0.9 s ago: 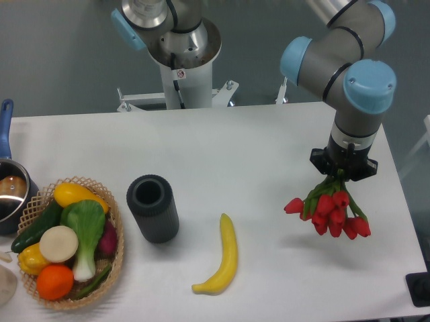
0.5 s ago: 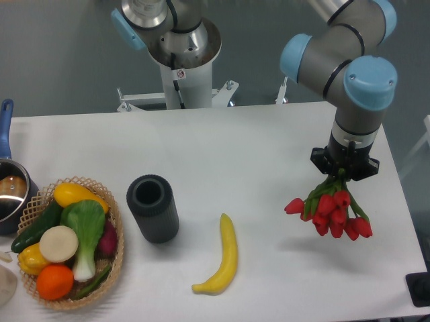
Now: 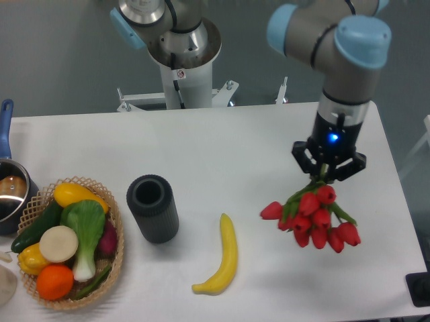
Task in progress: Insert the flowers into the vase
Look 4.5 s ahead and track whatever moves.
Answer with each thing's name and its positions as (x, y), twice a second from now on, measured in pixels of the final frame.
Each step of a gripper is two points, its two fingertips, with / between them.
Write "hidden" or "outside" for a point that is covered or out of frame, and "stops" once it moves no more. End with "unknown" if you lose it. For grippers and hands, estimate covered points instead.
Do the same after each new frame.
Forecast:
bouquet of red tulips: (313, 214) (259, 221) (187, 201) (146, 174) (137, 182) (128, 189) (124, 195) (120, 201) (129, 188) (130, 187)
gripper: (321, 188)/(321, 188) (269, 203)/(269, 203) (194, 193)/(194, 193) (155, 165)/(155, 165) (145, 172)/(145, 172) (142, 186)/(142, 186) (141, 201)/(137, 196) (145, 206)/(126, 185) (159, 190)/(127, 159) (198, 173)/(160, 146)

